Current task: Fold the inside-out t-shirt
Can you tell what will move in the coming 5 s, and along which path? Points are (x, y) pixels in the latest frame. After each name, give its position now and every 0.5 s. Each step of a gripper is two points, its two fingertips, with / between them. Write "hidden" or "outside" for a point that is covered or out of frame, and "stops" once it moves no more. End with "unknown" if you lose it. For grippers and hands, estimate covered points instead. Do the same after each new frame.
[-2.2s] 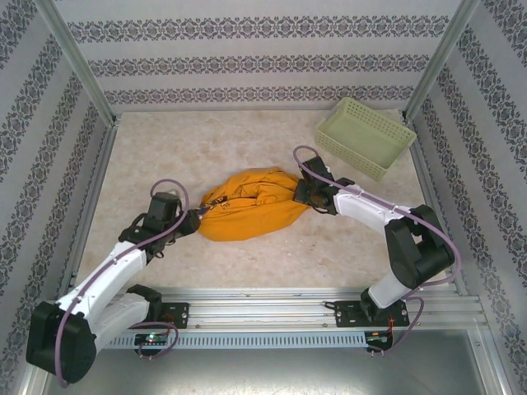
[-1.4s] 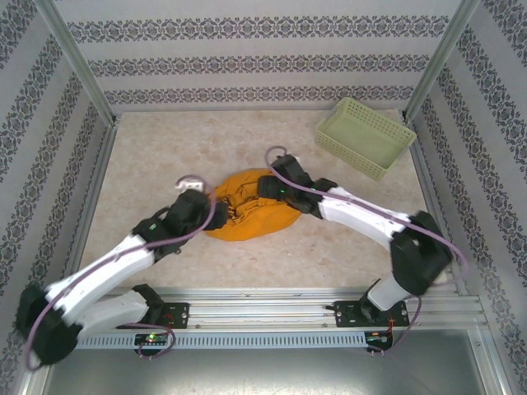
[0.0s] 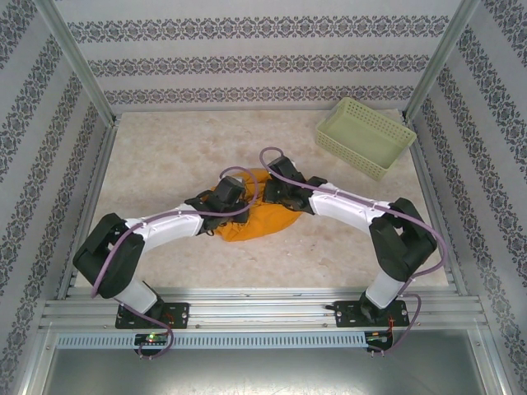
robot's left gripper: (240, 208)/(245, 208) (204, 201)/(205, 201) (187, 212)/(209, 210) (223, 204)/(250, 213) (235, 203)/(236, 203) (212, 182)/(213, 182) (211, 186)/(211, 186) (208, 184)/(208, 184) (191, 173)/(191, 173) (214, 203)/(214, 203) (229, 201)/(230, 201)
robot's right gripper: (271, 191)/(271, 191) (292, 177)/(292, 177) (284, 188)/(284, 188) (269, 178)/(269, 178) (273, 179)/(273, 179) (271, 165)/(278, 165) (251, 208)/(267, 205) (245, 207)/(249, 207) (270, 176)/(270, 176) (287, 200)/(288, 200) (271, 208)/(288, 208)

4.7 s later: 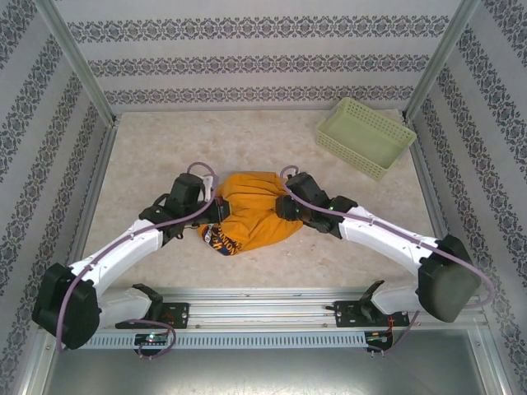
orange t-shirt: (249, 211) (246, 208) (209, 170) (249, 211) (246, 211) (245, 211) (243, 213) (240, 215) stops
robot's left gripper: (229, 207)/(229, 207) (216, 177)/(216, 177) (157, 130)/(158, 130) (257, 214)/(261, 215) (210, 185)/(234, 185) (214, 203)/(231, 202) (202, 198)/(202, 198) (182, 199)/(183, 199) (186, 212)/(204, 208) (233, 218)/(258, 227) (230, 201)/(247, 205)
robot's right gripper: (280, 205)/(292, 204) (274, 204)/(278, 204) (246, 152)/(246, 152) (303, 204)/(307, 205) (285, 206)/(303, 208) (264, 219)/(280, 218) (296, 202)/(296, 202) (299, 198)/(299, 199) (298, 220)/(298, 220) (290, 204)/(290, 204) (293, 203)/(293, 204)

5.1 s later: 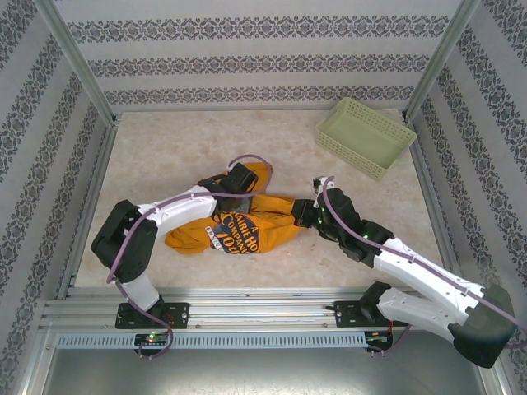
orange t-shirt: (237, 214) (236, 202) (243, 208) (245, 210) (243, 210) (242, 210) (244, 213) (246, 215) (247, 207) (250, 211) (253, 217)
robot's left gripper: (230, 199)/(244, 201) (225, 161)/(225, 161) (223, 182)/(223, 182) (233, 205)/(233, 205) (241, 196)/(241, 196) (240, 189)/(240, 189) (233, 177)/(249, 178) (220, 206)/(242, 207) (220, 186)/(220, 186) (201, 175)/(201, 175) (209, 224)/(226, 223)
robot's right gripper: (294, 204)/(294, 204) (308, 185)/(308, 185) (302, 195)/(302, 195) (296, 212)/(311, 214) (250, 221)/(263, 219) (245, 196)/(250, 195) (272, 197)/(272, 197) (301, 242)/(301, 242) (303, 207)/(303, 207) (310, 207)/(310, 207) (301, 226)/(322, 230)

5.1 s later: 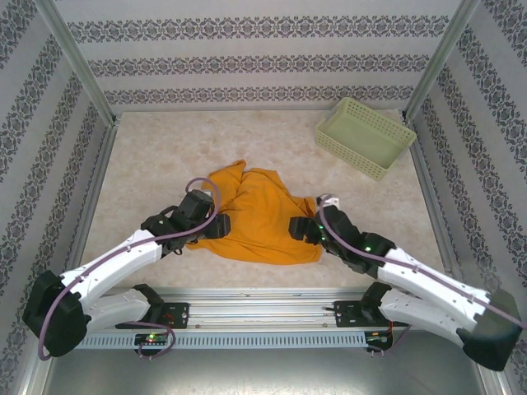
robot's left gripper: (208, 224)/(226, 223) (197, 236)/(218, 234) (202, 238)/(222, 236) (228, 229)/(247, 230) (231, 212)/(247, 211) (234, 216)/(245, 215) (228, 220)/(237, 219) (226, 223)/(234, 222) (220, 223)/(230, 222) (205, 218)/(216, 214) (226, 206)/(241, 207)
robot's right gripper: (294, 222)/(317, 223) (250, 239)/(271, 231) (259, 229)/(260, 229) (254, 200)/(254, 200) (256, 194)/(256, 194) (261, 190)/(272, 187) (248, 215)/(260, 211) (241, 219)/(252, 216) (252, 211)/(252, 211) (281, 204)/(281, 204) (260, 195)/(260, 195)

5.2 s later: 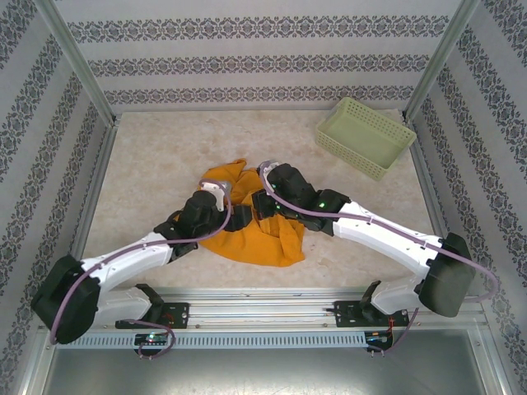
robot's left gripper: (234, 208)/(251, 210) (251, 206)/(251, 206) (253, 207)/(254, 207) (253, 207)/(253, 207) (245, 203)/(245, 203) (256, 208)/(256, 208) (267, 206)/(268, 206) (270, 209)/(270, 209) (269, 217)/(269, 217) (266, 215)/(266, 215) (256, 211)/(260, 212)
robot's right gripper: (255, 198)/(255, 198) (266, 191)/(266, 191) (265, 215)/(277, 211) (265, 222)/(270, 221) (290, 206)/(290, 206) (301, 204)/(303, 204) (294, 227)/(304, 227) (283, 205)/(292, 207) (285, 198)/(292, 199) (297, 196)/(297, 196) (306, 206)/(306, 206)

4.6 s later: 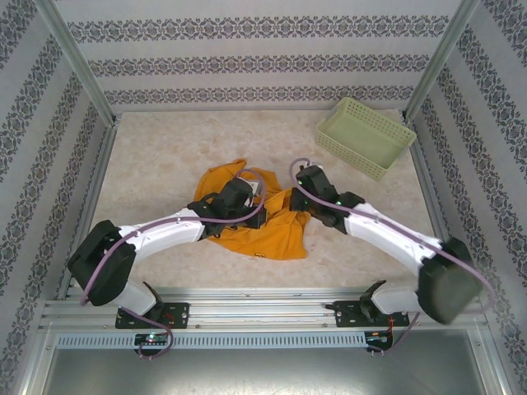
robot's left gripper: (264, 214)/(264, 214) (253, 212)/(261, 213) (269, 210)/(285, 219) (266, 205)/(275, 208) (279, 208)/(280, 208) (291, 205)/(291, 205) (291, 205)/(291, 206) (277, 196)/(277, 196) (266, 194)/(266, 194) (271, 198)/(271, 198) (278, 202)/(278, 202)
robot's right gripper: (298, 194)/(298, 194) (310, 207)/(310, 207) (295, 197)/(295, 197) (292, 197)/(292, 197) (312, 193)/(312, 193) (314, 212)/(323, 213) (301, 215)/(309, 217) (303, 210)/(303, 210) (312, 215)/(312, 215) (326, 220)/(327, 220) (298, 220)/(317, 221)

